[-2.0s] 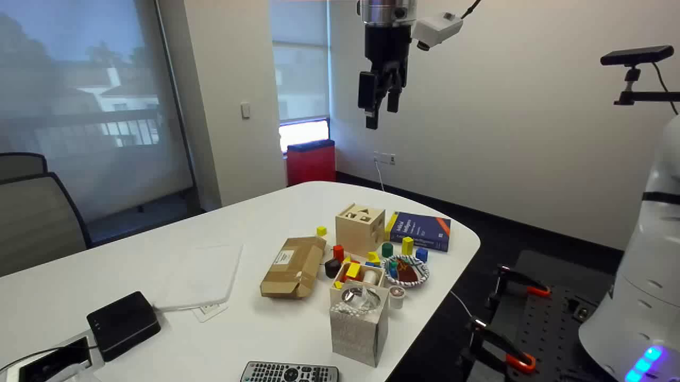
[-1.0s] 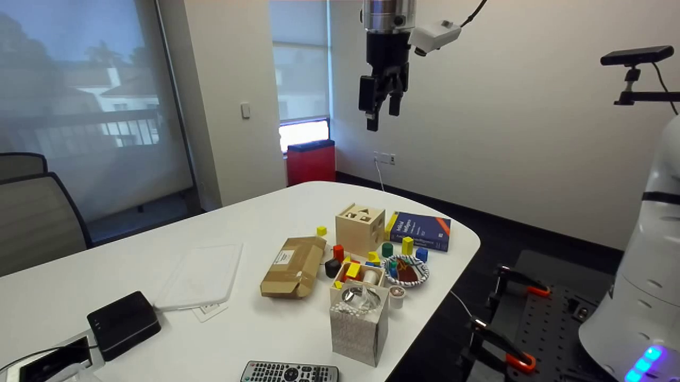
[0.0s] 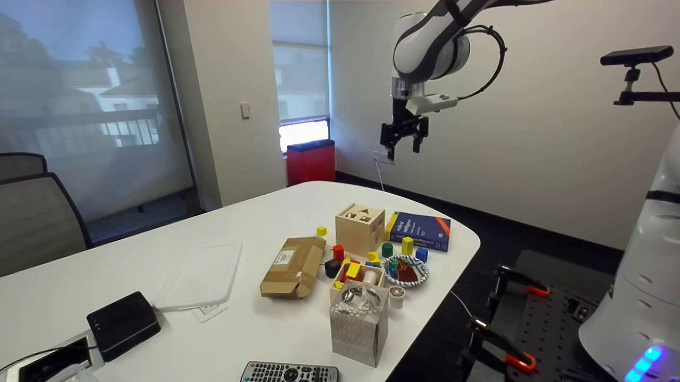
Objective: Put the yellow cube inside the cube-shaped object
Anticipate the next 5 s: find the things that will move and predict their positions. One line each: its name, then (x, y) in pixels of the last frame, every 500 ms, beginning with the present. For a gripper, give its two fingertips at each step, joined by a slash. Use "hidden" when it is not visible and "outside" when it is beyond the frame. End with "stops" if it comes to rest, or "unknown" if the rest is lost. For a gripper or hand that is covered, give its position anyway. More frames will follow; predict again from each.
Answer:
gripper: (414, 152)/(392, 158) (420, 173)/(398, 178) (420, 173)/(398, 178) (417, 189)/(396, 195) (420, 205)/(400, 211) (422, 220)/(404, 225) (416, 228)/(399, 233) (418, 235)/(400, 239) (418, 238)/(403, 243) (413, 242)/(407, 244) (411, 240)/(405, 242)

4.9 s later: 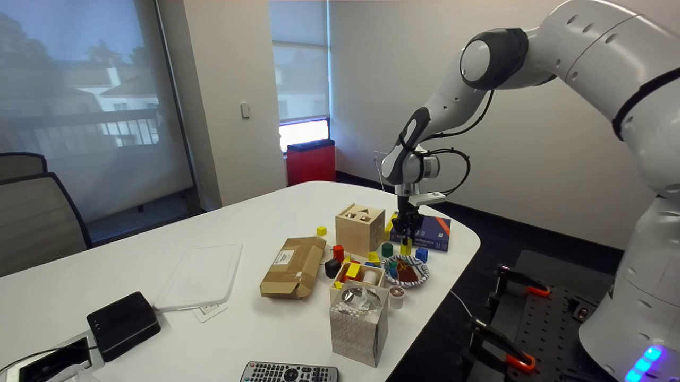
yellow block: (406, 246) (402, 223) (390, 188) (380, 185) (376, 194) (371, 203) (369, 205) (367, 209) stops
gripper: (412, 242)/(406, 244) (409, 219)/(403, 221) (396, 184)/(390, 186) (384, 177)/(378, 180) (382, 188)/(376, 191) (377, 197)/(372, 200) (374, 199)/(369, 202) (372, 203)/(367, 206) stops

